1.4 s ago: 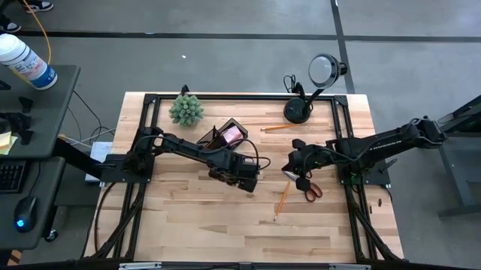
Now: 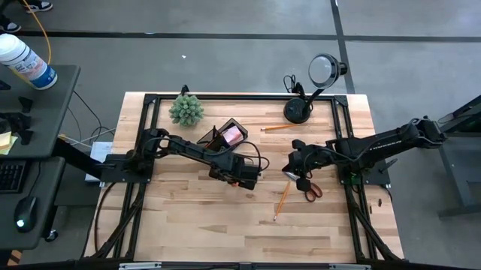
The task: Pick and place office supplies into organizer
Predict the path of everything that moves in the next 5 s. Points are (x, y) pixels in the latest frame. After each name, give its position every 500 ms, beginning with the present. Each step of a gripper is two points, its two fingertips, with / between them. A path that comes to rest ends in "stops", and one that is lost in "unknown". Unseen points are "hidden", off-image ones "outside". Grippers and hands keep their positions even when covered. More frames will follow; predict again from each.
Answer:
robot's left gripper: (230, 178)/(239, 181) (234, 178)/(236, 179) (239, 177)/(239, 177) (239, 178)/(242, 179) stops

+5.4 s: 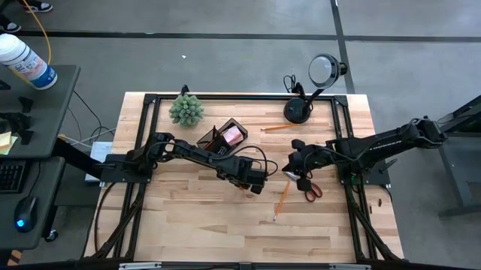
small red pencil sharpener: (242, 185) (242, 185) (243, 186) (243, 186) (243, 186) (243, 186) (242, 185) (238, 180) (232, 166) (221, 154) (218, 150)
robot's left gripper: (242, 181)/(244, 182) (242, 181)/(244, 182) (241, 181)/(247, 183) (242, 182)/(248, 184) (242, 182)/(247, 184) (243, 181)/(246, 183) (243, 182)/(246, 184) (237, 176)/(240, 179) (235, 161)/(238, 164) (221, 147)/(223, 150) (221, 145)/(223, 148)
robot's right gripper: (282, 171)/(282, 171) (282, 171)/(282, 171) (282, 171)/(282, 171) (282, 170)/(282, 170) (282, 170)/(282, 170) (282, 169)/(282, 169) (282, 168)/(282, 168) (282, 164)/(282, 164) (284, 159)/(284, 159) stops

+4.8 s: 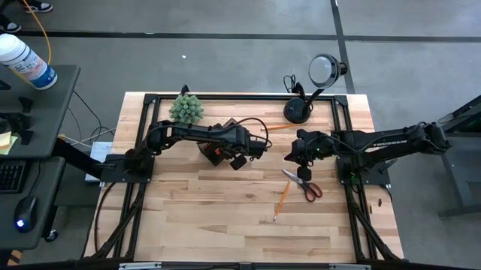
robot's left gripper: (221, 145)/(223, 148) (220, 145)/(222, 147) (218, 142)/(220, 145) (215, 150)/(217, 152) (215, 149)/(218, 151) (217, 149)/(219, 152) (215, 147)/(220, 154) (221, 153)/(226, 160) (249, 180)/(252, 189) (251, 183)/(250, 187) (235, 182)/(235, 183)
robot's right gripper: (284, 160)/(284, 159) (284, 160)/(284, 159) (284, 160)/(284, 159) (284, 160)/(284, 159) (284, 160)/(284, 159) (284, 160)/(284, 159) (284, 160)/(284, 159) (292, 153)/(292, 153) (301, 154)/(301, 154) (303, 157)/(304, 157) (297, 167)/(299, 165)

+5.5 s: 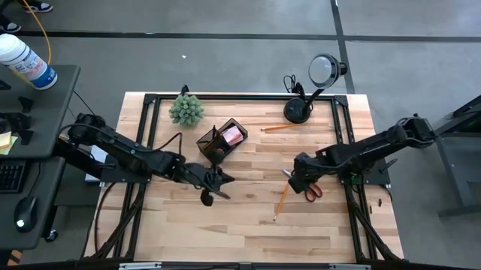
red-handled scissors: (304, 186) (304, 186) (304, 186) (304, 186) (302, 186) (300, 185) (293, 180) (275, 160) (260, 143) (254, 138) (253, 137)
orange pencil: (282, 200) (282, 200) (282, 200) (282, 201) (280, 205) (278, 209) stops
robot's left gripper: (234, 180)/(234, 180) (234, 177)/(234, 178) (234, 178)/(234, 178) (234, 176)/(234, 176) (234, 175)/(234, 175) (234, 175)/(234, 175) (234, 177)/(234, 178) (235, 181)/(235, 182) (242, 164)/(242, 164) (240, 147)/(240, 147) (241, 137)/(245, 141)
robot's right gripper: (298, 184)/(300, 183) (299, 189)/(301, 187) (307, 191)/(312, 188) (311, 195)/(316, 190) (312, 199)/(317, 194) (313, 197)/(315, 195) (304, 190)/(306, 188) (282, 172)/(284, 170) (266, 153)/(268, 151) (258, 150)/(260, 148) (257, 149)/(259, 146)

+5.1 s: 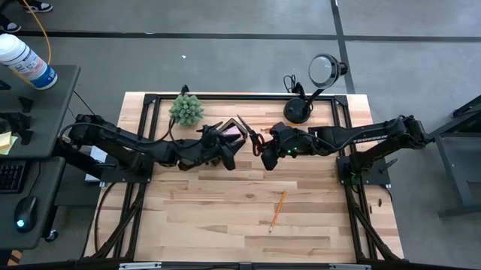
red-handled scissors: (253, 137) (252, 137) (251, 137) (251, 133) (250, 128) (250, 124) (248, 121) (247, 119) (242, 116) (232, 111) (223, 106)
robot's left gripper: (241, 136)/(245, 141) (239, 133)/(244, 138) (241, 131)/(245, 137) (235, 124)/(241, 128) (237, 117)/(242, 122) (237, 118)/(245, 125) (236, 115)/(246, 122) (247, 112)/(256, 118) (251, 115)/(253, 116) (252, 117)/(253, 117) (231, 104)/(231, 104)
robot's right gripper: (257, 149)/(259, 146) (255, 149)/(257, 147) (254, 148)/(256, 146) (256, 138)/(258, 136) (253, 134)/(255, 132) (252, 134)/(254, 132) (248, 131)/(250, 129) (247, 132)/(250, 130) (247, 134)/(250, 131) (245, 139)/(249, 134) (248, 141)/(252, 134)

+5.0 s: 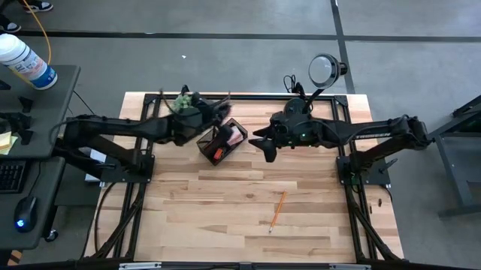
red-handled scissors: (223, 106) (213, 108) (202, 109) (192, 110) (198, 119) (201, 122) (203, 123) (207, 124) (213, 124) stops
robot's left gripper: (231, 104)/(231, 104) (206, 106)/(206, 106) (202, 108)/(202, 109) (197, 113)/(197, 113) (203, 124)/(203, 124) (205, 126)/(204, 126) (207, 127)/(205, 127) (209, 126)/(202, 126) (213, 121)/(206, 121) (211, 117)/(205, 117) (203, 101)/(198, 104)
robot's right gripper: (248, 141)/(252, 134) (250, 137)/(254, 130) (251, 132)/(256, 126) (251, 130)/(256, 125) (251, 131)/(256, 125) (251, 131)/(257, 125) (251, 131)/(257, 125) (251, 131)/(257, 125) (252, 132)/(257, 126) (252, 133)/(258, 127) (255, 138)/(261, 131)

